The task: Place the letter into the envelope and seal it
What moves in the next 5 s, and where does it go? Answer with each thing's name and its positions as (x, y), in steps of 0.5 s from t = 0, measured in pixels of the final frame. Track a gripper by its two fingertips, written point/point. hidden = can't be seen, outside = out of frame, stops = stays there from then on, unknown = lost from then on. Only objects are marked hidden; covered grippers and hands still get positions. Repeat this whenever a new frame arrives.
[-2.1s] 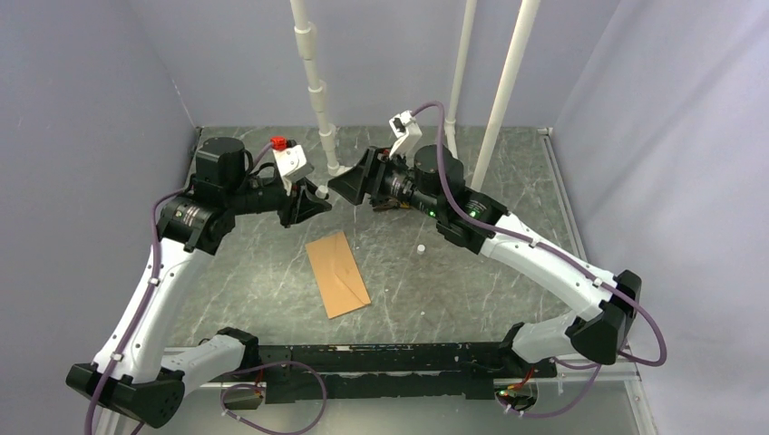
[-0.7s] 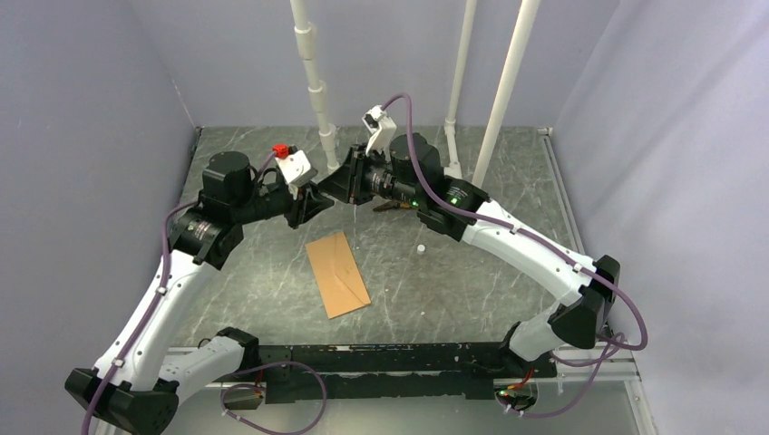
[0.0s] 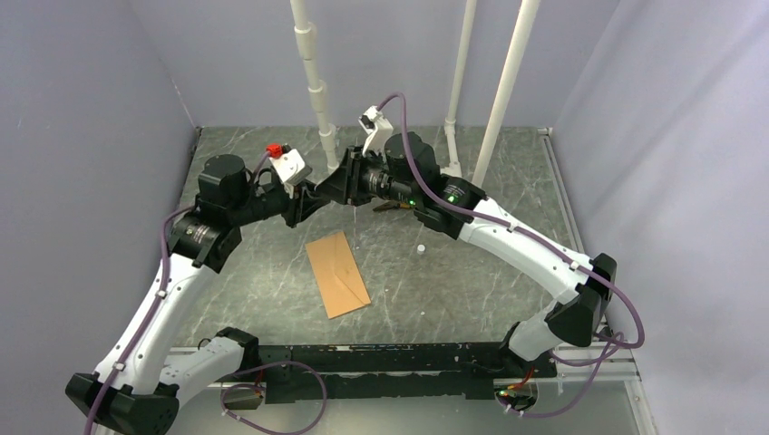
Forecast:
green and white glue stick: (316, 197) (323, 196) (327, 190) (329, 186) (323, 200) (320, 203) (321, 202) (321, 202) (326, 205) (342, 216) (349, 226)
small white cap: (421, 249) (421, 249) (421, 249) (421, 249) (421, 249) (421, 249) (421, 249) (421, 249) (396, 235) (364, 216) (361, 219)
robot's left gripper: (326, 192)/(330, 199) (323, 187)/(333, 204) (329, 187)/(339, 202) (335, 192)/(339, 197) (324, 218)/(328, 221) (324, 218)/(329, 220) (324, 216)/(329, 218) (325, 216)/(329, 219) (329, 220)/(333, 222) (345, 232)/(348, 235) (353, 239)/(355, 243)
robot's right gripper: (319, 187)/(325, 186) (333, 180)/(337, 180) (339, 174)/(343, 174) (336, 179)/(352, 176) (387, 205)/(410, 202) (417, 244)/(436, 242) (416, 246)/(428, 244) (419, 244)/(425, 243) (398, 235)/(404, 235) (366, 210)/(368, 209) (363, 210)/(365, 209)

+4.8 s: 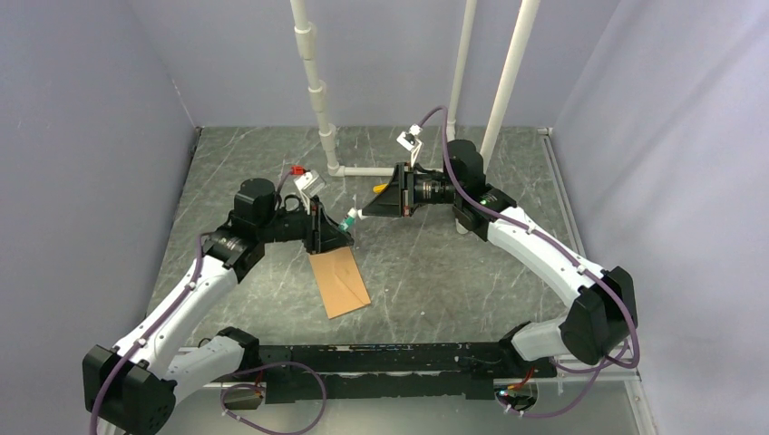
green and white glue stick: (347, 221) (353, 235) (356, 242) (353, 242) (350, 240) (350, 230) (355, 226) (358, 227) (359, 227) (359, 226) (357, 232)
small white cap: (359, 214) (363, 227) (365, 234) hidden hidden hidden hidden (363, 219) (364, 221) (364, 220) (362, 226)
robot's left gripper: (351, 237)/(353, 240) (356, 244)/(358, 249) (358, 251)/(359, 257) (356, 247)/(357, 253) (348, 247)/(350, 253) (349, 239)/(352, 245) (361, 227)/(363, 234) (361, 231)/(363, 238) (360, 232)/(362, 238) (360, 231)/(362, 238) (356, 236)/(358, 242)
robot's right gripper: (363, 210)/(365, 209) (364, 215)/(366, 214) (369, 233)/(370, 230) (359, 231)/(362, 229) (351, 235)/(354, 234) (348, 225)/(351, 225) (348, 214)/(364, 211) (361, 214)/(369, 212) (365, 218)/(370, 217) (366, 218)/(371, 217) (363, 227)/(367, 225)

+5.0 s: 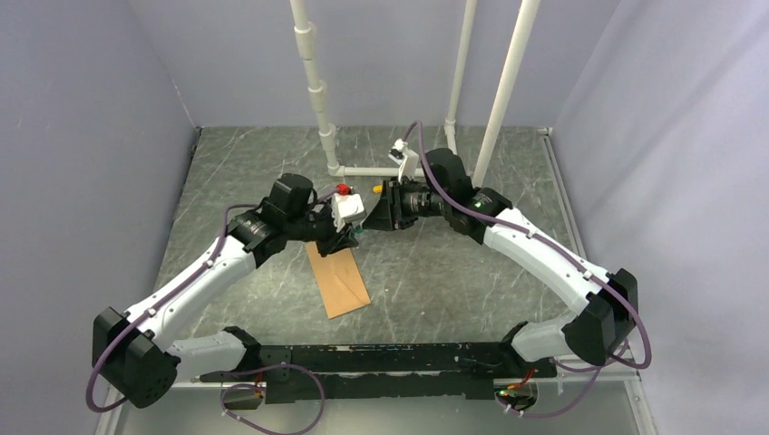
green and white glue stick: (357, 232) (351, 232) (352, 225) (359, 224) (359, 224) (359, 225) (350, 221) (342, 216) (338, 206) (343, 202) (348, 195)
small white cap: (362, 226) hidden hidden (364, 216) (364, 218) (364, 219) hidden hidden hidden (351, 190) (350, 184)
robot's left gripper: (356, 236)/(358, 242) (352, 238)/(354, 245) (361, 224)/(362, 231) (363, 228)/(364, 235) (364, 229)/(365, 236) (362, 230)/(364, 237) (354, 226)/(356, 232) (343, 223)/(345, 229) (340, 211)/(343, 217) (347, 201)/(350, 208) (353, 204)/(356, 210)
robot's right gripper: (363, 227)/(368, 225) (356, 232)/(360, 231) (356, 227)/(373, 222) (368, 211)/(381, 207) (367, 216)/(375, 214) (369, 217)/(370, 216) (360, 218)/(364, 217) (349, 218)/(353, 216) (341, 196)/(344, 195) (343, 177)/(359, 173) (355, 178)/(375, 178)

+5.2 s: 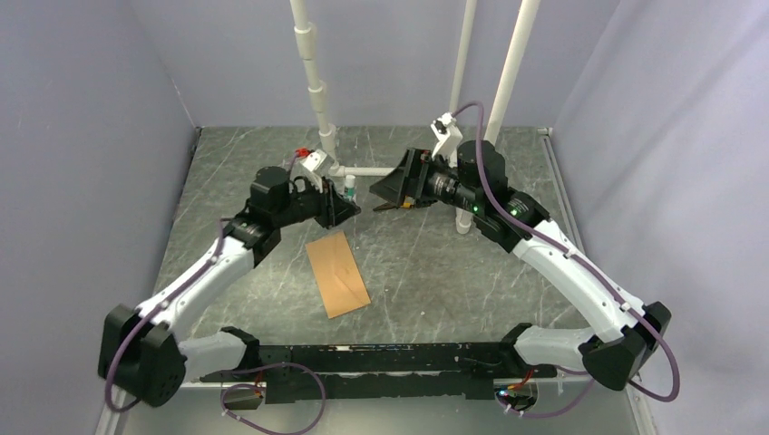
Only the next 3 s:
green and white glue stick: (350, 189) (358, 192) (364, 197) stops
small white cap: (350, 178) (357, 184) (364, 187) stops
robot's left gripper: (355, 205)/(359, 208) (362, 211)/(367, 210) (362, 207)/(369, 206) (360, 207)/(373, 206) (343, 195)/(372, 195) (253, 208)/(291, 199) (179, 235)/(224, 226)
robot's right gripper: (372, 186)/(395, 186) (385, 202)/(408, 202) (388, 208)/(411, 208) (388, 208)/(411, 208) (390, 211)/(420, 211) (404, 213)/(438, 213) (420, 205)/(458, 201)

